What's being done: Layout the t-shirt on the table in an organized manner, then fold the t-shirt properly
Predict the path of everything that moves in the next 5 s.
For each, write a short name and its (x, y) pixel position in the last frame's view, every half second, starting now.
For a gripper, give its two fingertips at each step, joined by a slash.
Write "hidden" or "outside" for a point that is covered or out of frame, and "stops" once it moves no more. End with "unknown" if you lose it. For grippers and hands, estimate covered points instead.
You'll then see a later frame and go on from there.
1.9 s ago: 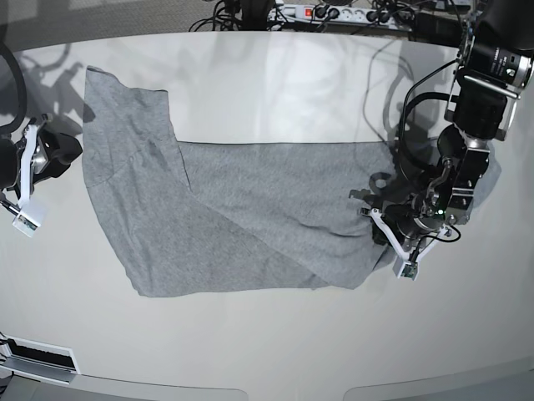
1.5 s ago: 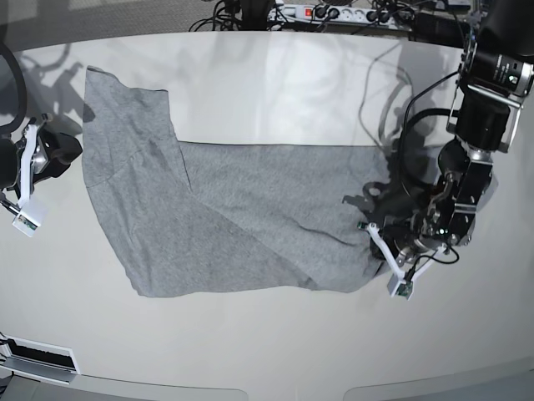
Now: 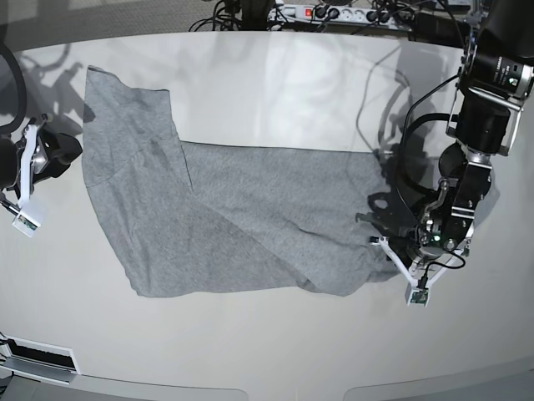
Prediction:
robot's left gripper: (415, 264)/(414, 263) (419, 263)/(418, 262) (411, 259)/(410, 259) (366, 267)/(365, 266) (420, 267)/(419, 266) (429, 253)/(407, 240) (400, 271)/(376, 262) (391, 260)/(368, 255) (379, 257)/(378, 257) (356, 313)/(355, 312) (400, 303)/(399, 302)
robot's right gripper: (84, 151)/(74, 166) (84, 152)/(74, 166) (84, 152)/(74, 166) (84, 152)/(74, 166) (87, 157)/(77, 172) (86, 157)/(76, 172) (86, 157)/(76, 172) (86, 157)/(76, 172) (86, 157)/(76, 172) (81, 169)/(70, 184) (113, 145)/(89, 172)

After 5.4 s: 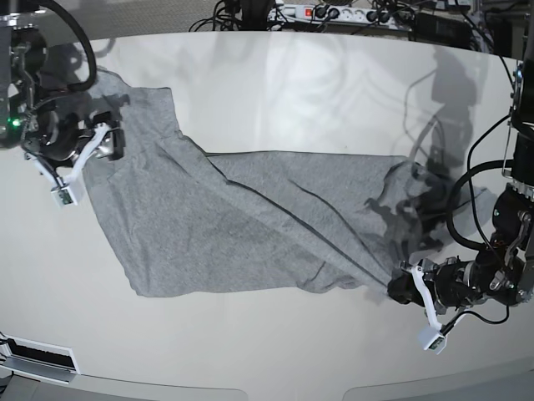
gray t-shirt: (255, 206) (255, 206) (256, 206) (317, 288) (244, 322) (213, 318) (244, 258) (246, 270) (209, 358) (219, 335) (259, 263)
robot's left gripper: (402, 292)/(402, 291) (401, 288)/(400, 288) (402, 286)/(401, 285) outside outside outside (497, 292)/(496, 291) (476, 215)/(476, 214) outside (512, 337)/(511, 337) (490, 253)/(490, 252)
robot's right gripper: (123, 159)/(90, 168) (100, 195)/(75, 190) (109, 176)/(108, 175) (66, 308)/(65, 308) outside (15, 354)/(13, 355) (51, 238)/(50, 239) (77, 185)/(76, 186) outside (54, 293)/(53, 294) (83, 203)/(82, 204)

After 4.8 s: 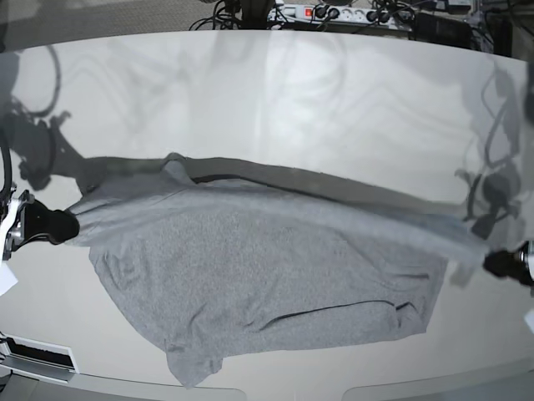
gray t-shirt: (259, 267) (259, 257) (258, 249) (256, 240) (256, 238) (259, 253) (259, 254) (263, 257) stops
robot's left gripper: (494, 271)/(494, 271) (491, 233)/(490, 233) (507, 196)/(507, 196) (499, 202)/(498, 202) (471, 208)/(471, 207) (485, 221)/(484, 221) (488, 240)/(487, 239) (501, 259)/(483, 256) (503, 247)/(484, 244) (501, 247)/(483, 245) (501, 243)/(483, 240)
robot's right gripper: (76, 236)/(75, 237) (86, 185)/(85, 186) (81, 140)/(80, 141) (80, 131)/(79, 132) (90, 182)/(89, 183) (90, 224)/(88, 225) (95, 223)/(94, 224) (95, 245)/(74, 252) (133, 189)/(115, 195) (151, 161)/(131, 162) (148, 170)/(128, 169)

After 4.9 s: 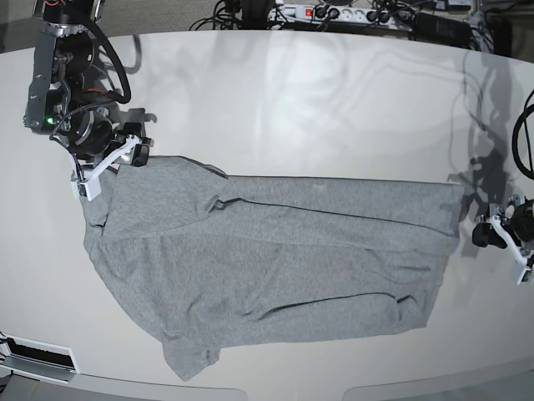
robot's left gripper: (501, 243)/(483, 240) (501, 243)/(483, 240) (501, 243)/(483, 240) (501, 242)/(483, 239) (500, 243)/(482, 241) (500, 243)/(482, 240) (500, 242)/(482, 239) (500, 241)/(482, 238) (500, 241)/(482, 238) (499, 241)/(481, 238) (478, 229)/(478, 229)
robot's right gripper: (149, 167)/(128, 166) (151, 195)/(150, 195) (151, 254)/(150, 255) (156, 266)/(152, 267) (164, 206)/(137, 208) (185, 215)/(158, 217) (179, 239)/(177, 239) (173, 278)/(171, 279) (159, 301)/(158, 301) (165, 306)/(140, 307) (125, 260)/(124, 260)

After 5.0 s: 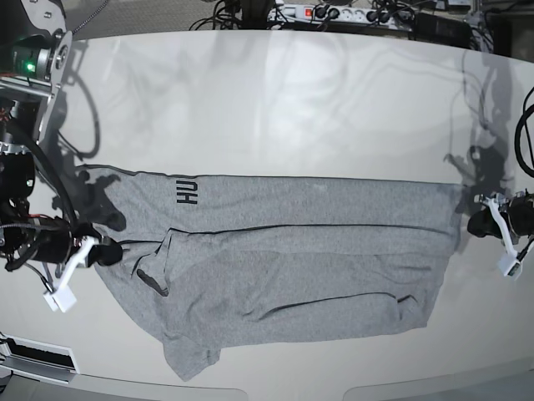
gray t-shirt: (265, 259) (265, 259) (265, 259) (265, 259) (264, 256) (260, 250) (261, 234) (263, 222) (264, 220) (265, 209) (267, 177)
robot's left gripper: (478, 229)/(478, 229) (442, 240)/(442, 240) (435, 222)/(435, 222) (435, 231)/(435, 231) (423, 237)/(423, 237) (441, 203)/(441, 203) (451, 180)/(451, 180) (452, 171)/(452, 171) (430, 182)/(429, 182) (436, 138)/(435, 137) (442, 99)/(442, 99)
robot's right gripper: (125, 260)/(124, 260) (123, 233)/(122, 233) (133, 222)/(132, 223) (130, 213)/(129, 213) (135, 213)/(134, 214) (124, 184)/(123, 185) (129, 158)/(128, 158) (131, 144)/(130, 144) (131, 147)/(130, 147) (129, 135)/(129, 136) (131, 94)/(130, 95)

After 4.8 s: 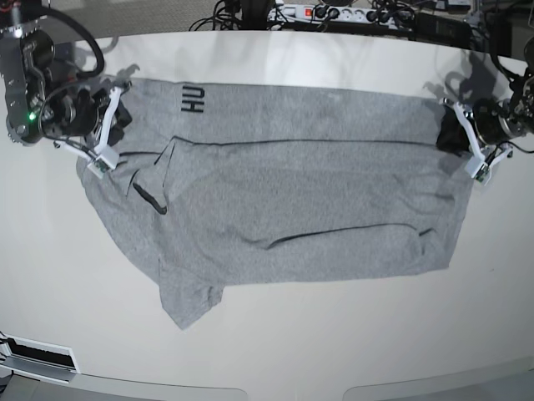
gray t-shirt: (267, 185) (268, 165) (269, 145) (277, 138) stops
robot's left gripper: (444, 113)/(443, 112) (439, 82)/(438, 82) (448, 70)/(447, 70) (489, 132)/(488, 132) outside/(516, 200) (515, 186)/(501, 194) (466, 205)/(449, 210) (437, 211)/(434, 212) (443, 209)/(441, 209) stops
robot's right gripper: (128, 110)/(128, 111) (127, 79)/(127, 79) (118, 77)/(117, 77) (120, 95)/(109, 105) (127, 99)/(116, 108) (132, 99)/(121, 108) (133, 100)/(121, 109) (131, 131)/(110, 145) (124, 231)/(100, 236) (143, 246)/(121, 245) (152, 231)/(131, 231)

